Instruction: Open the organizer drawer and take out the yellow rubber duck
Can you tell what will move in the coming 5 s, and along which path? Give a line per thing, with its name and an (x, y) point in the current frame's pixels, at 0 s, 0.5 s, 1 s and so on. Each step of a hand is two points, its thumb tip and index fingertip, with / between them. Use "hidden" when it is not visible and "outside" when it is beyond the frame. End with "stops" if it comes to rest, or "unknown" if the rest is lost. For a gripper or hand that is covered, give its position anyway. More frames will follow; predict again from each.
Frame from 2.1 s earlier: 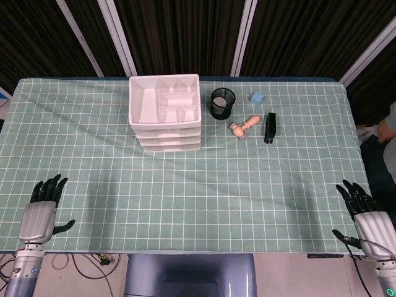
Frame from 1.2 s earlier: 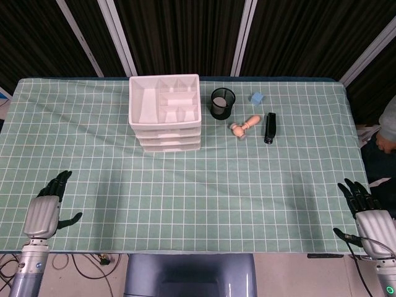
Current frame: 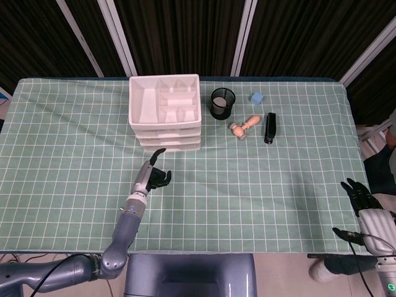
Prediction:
left robot hand: (170, 171)/(165, 149) (179, 164)/(174, 144) (185, 160)/(179, 141) (186, 157)/(182, 141) (186, 158)/(184, 142) (186, 160)/(185, 145) (185, 164)/(187, 152) (180, 163)/(184, 150) (173, 158)/(178, 143) (165, 158)/(169, 144) (158, 158)/(162, 144)

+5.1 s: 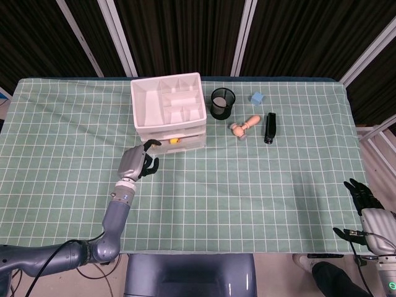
clear plastic drawer: (174, 143) (174, 144) (174, 148) (173, 154) (171, 157) stops
yellow rubber duck: (174, 140) (174, 143) (174, 151) (172, 159) (170, 164) (172, 167) stops
small brass bell: (152, 144) (152, 147) (151, 153) (149, 159) (148, 164) (149, 169) (149, 170) (149, 170) (149, 170) (149, 170) hidden
left robot hand: (157, 158)/(161, 144) (153, 161)/(157, 148) (149, 163)/(152, 156) (145, 168)/(149, 163) (142, 172)/(147, 168) (146, 177)/(150, 171) (154, 178)/(157, 161) (158, 169)/(168, 152) (162, 169)/(174, 155) (164, 172)/(177, 159) (166, 173)/(178, 162)

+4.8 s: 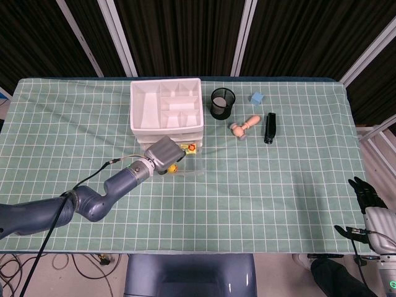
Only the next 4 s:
yellow rubber duck: (172, 167) (173, 169) (175, 165) (181, 165) (181, 188) (169, 215) (158, 226) (158, 222) (158, 222)
left robot hand: (165, 172)/(178, 161) (166, 174)/(179, 163) (169, 169)/(181, 160) (174, 169)/(186, 159) (174, 192)/(186, 182) (163, 219)/(175, 210) (150, 230)/(164, 222) (148, 229)/(172, 209) (142, 212)/(163, 181)

